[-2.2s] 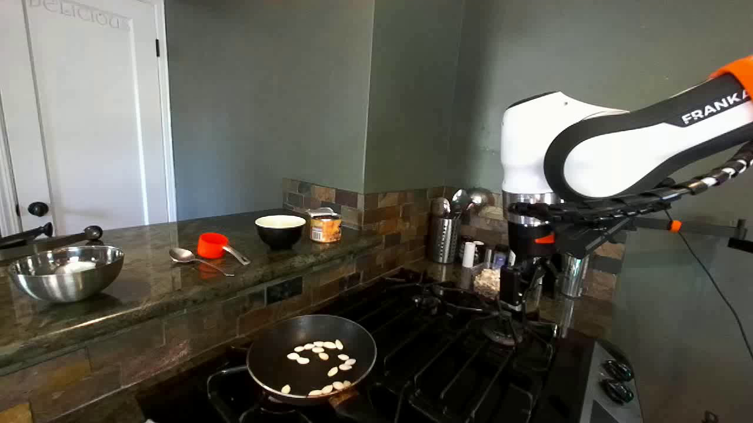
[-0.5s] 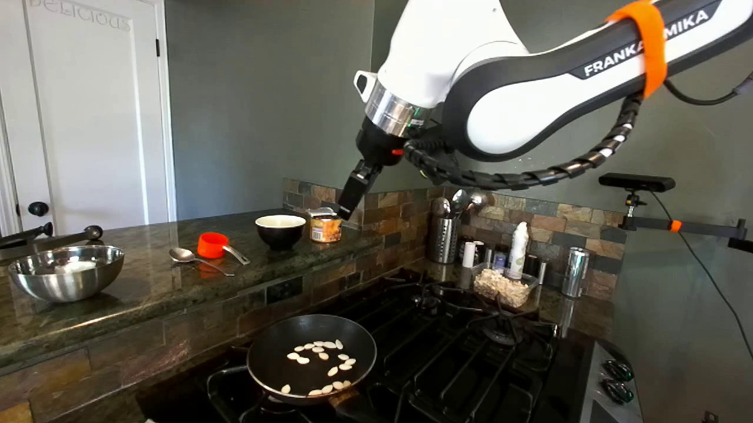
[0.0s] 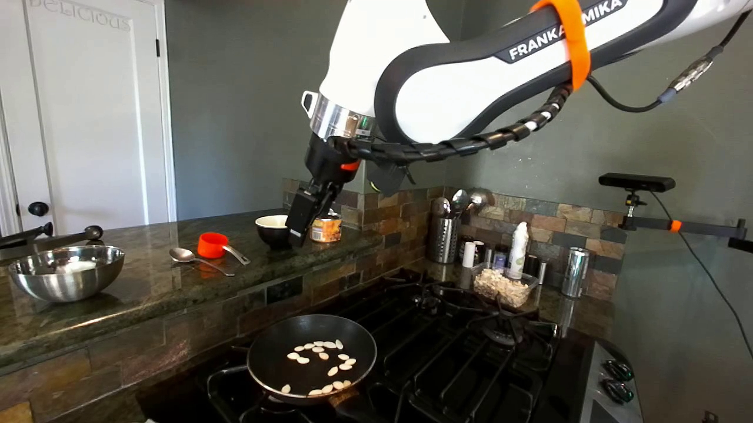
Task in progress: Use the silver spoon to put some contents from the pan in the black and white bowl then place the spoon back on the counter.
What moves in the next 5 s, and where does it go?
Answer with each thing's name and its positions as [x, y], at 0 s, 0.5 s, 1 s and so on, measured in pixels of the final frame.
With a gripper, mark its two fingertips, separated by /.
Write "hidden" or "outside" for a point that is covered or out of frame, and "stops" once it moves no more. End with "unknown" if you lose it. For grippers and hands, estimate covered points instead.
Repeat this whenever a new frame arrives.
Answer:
gripper: [319, 217]/[297, 243] [318, 215]/[295, 241] [289, 187]/[264, 207] [245, 193]/[212, 203] [251, 203]/[217, 208] [243, 232]/[208, 240] [243, 245]/[210, 261] [229, 243]/[194, 260] [217, 253]/[190, 265] [218, 253]/[184, 266] [209, 262]/[187, 270]

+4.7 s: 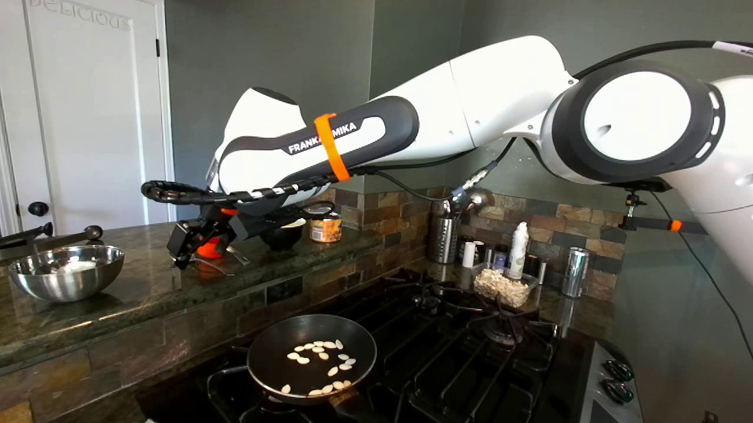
silver spoon: [198, 261] [198, 262] [192, 264] [188, 264] [183, 257] [192, 265] [202, 276] [248, 292] [294, 308] [311, 320] [310, 328]
gripper: [218, 253]/[182, 267] [204, 265]/[190, 270] [197, 266]/[191, 268] [193, 267]/[190, 268] [190, 259]/[188, 261] [179, 260]/[177, 261] [214, 274]/[211, 276] [272, 298]/[270, 301] [310, 310]/[308, 312] [321, 326]/[318, 328] [318, 328]/[314, 329]

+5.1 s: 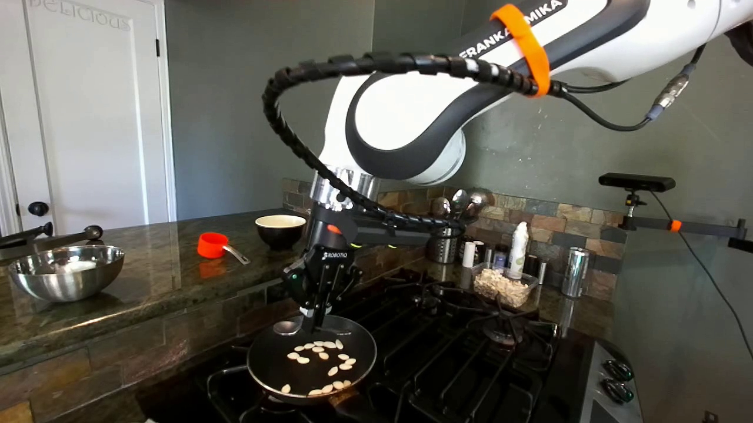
silver spoon: [309, 329] [297, 347] [306, 363] [315, 365] [324, 367] [329, 360] [334, 351] [337, 348] [335, 345] [325, 341] [320, 345]
gripper: [314, 330]/[311, 331] [299, 347]/[295, 347] [308, 364]/[304, 363] [320, 372]/[316, 371] [328, 369]/[324, 369] [334, 362]/[330, 361] [339, 353]/[336, 353] [343, 349]/[340, 348] [341, 346]/[338, 346] [329, 341]/[326, 341] [323, 343]/[319, 343]

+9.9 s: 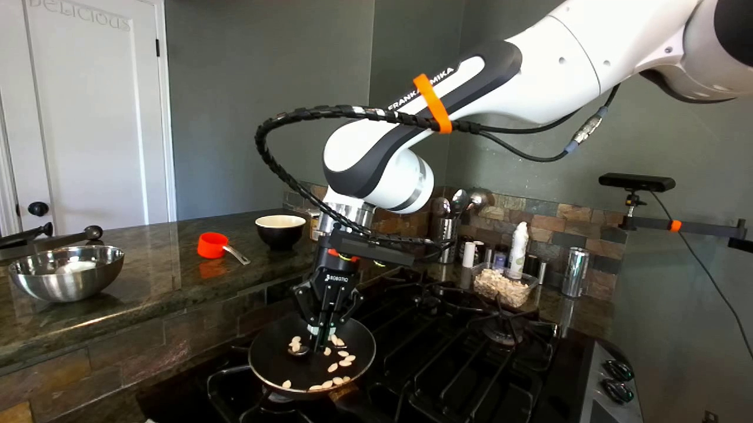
silver spoon: [315, 350] [313, 346] [311, 342] [309, 340] [306, 337] [297, 334] [291, 330] [286, 321] [287, 306] [307, 274] [325, 241]
pale seeds: [320, 360] [319, 358] [319, 357] [317, 353] [314, 349] [311, 345] stops
gripper: [321, 351]/[317, 351] [316, 344]/[312, 344] [317, 344]/[314, 344] [322, 343]/[318, 344] [310, 340]/[307, 340] [301, 338]/[298, 338] [296, 334]/[293, 335] [290, 328]/[287, 328] [287, 311]/[283, 311] [306, 283]/[302, 283] [331, 242]/[328, 242]

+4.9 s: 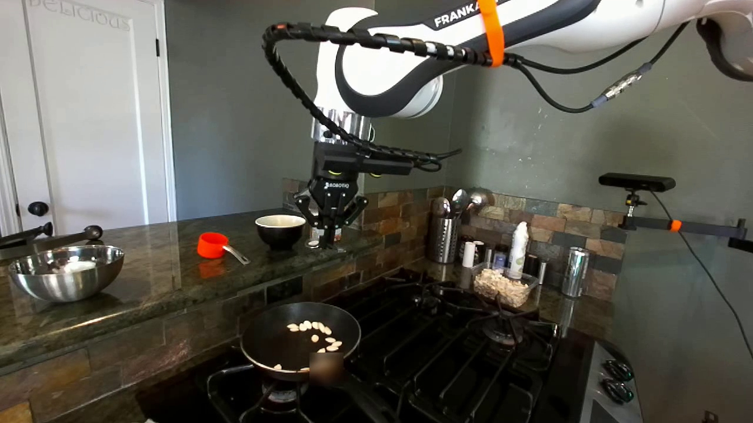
silver spoon: [325, 246] [327, 214] [324, 204] [317, 204] [310, 204] [308, 207] [307, 205] [304, 199] [301, 191] [281, 187] [228, 199]
gripper: [328, 247]/[325, 248] [336, 210]/[333, 211] [325, 199]/[323, 200] [327, 202]/[324, 203] [318, 201]/[316, 202] [314, 201]/[312, 203] [316, 194]/[315, 196] [315, 191]/[315, 193] [314, 184]/[313, 186] [297, 186]/[295, 188] [230, 194]/[227, 195]

